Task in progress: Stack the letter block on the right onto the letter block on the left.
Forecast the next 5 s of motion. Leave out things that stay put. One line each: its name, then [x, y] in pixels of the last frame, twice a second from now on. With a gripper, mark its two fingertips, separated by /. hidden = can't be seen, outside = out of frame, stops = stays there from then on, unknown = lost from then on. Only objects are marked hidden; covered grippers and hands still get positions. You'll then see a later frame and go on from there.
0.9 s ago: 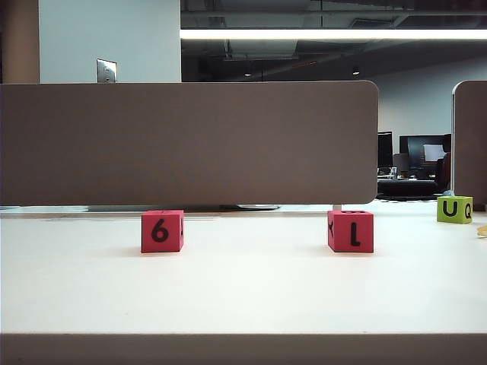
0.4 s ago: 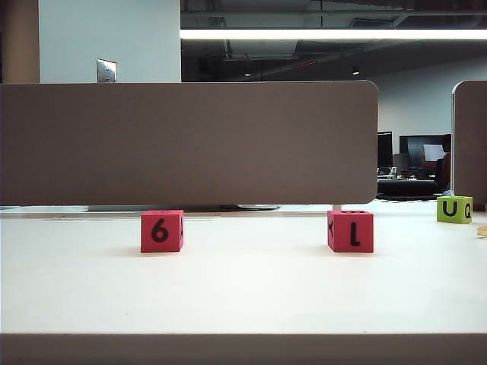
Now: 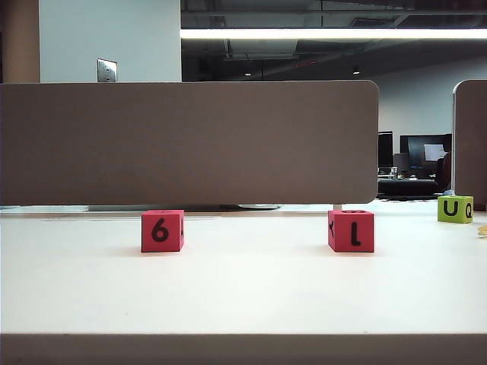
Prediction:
red letter block with L and Y: [351, 231] [351, 231] [351, 231] [351, 231] [351, 231] [351, 231] [346, 230] [252, 137] [172, 146] [169, 179] [167, 191]
robot's left gripper: outside outside [23, 74]/[51, 70] [68, 88]/[101, 81] [63, 111]/[98, 102] [59, 120]/[95, 110] [71, 131]/[102, 119] [63, 137]/[94, 127] [61, 139]/[92, 130] [56, 143]/[88, 134] [56, 143]/[88, 134]
robot's right gripper: outside outside [389, 67]/[409, 70] [333, 130]/[380, 147] [316, 188]/[368, 189] [323, 230]/[379, 230] [331, 234]/[371, 234] [241, 129]/[273, 138] [150, 153]/[181, 152] [156, 182]/[185, 178] [147, 190]/[191, 185]

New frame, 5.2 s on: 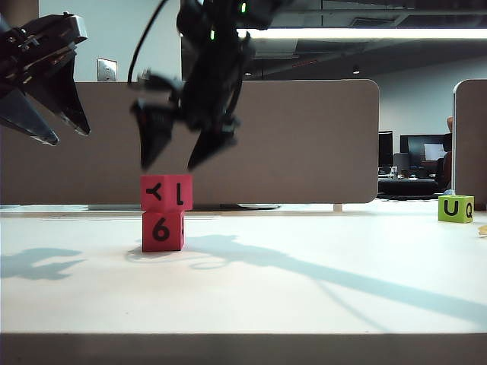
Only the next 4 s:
robot's left gripper: [56, 143]/[88, 134] [65, 94]/[65, 94] [1, 17]/[5, 16] outside outside outside outside outside outside
robot's right gripper: [148, 166]/[194, 165] outside outside outside outside outside outside outside outside

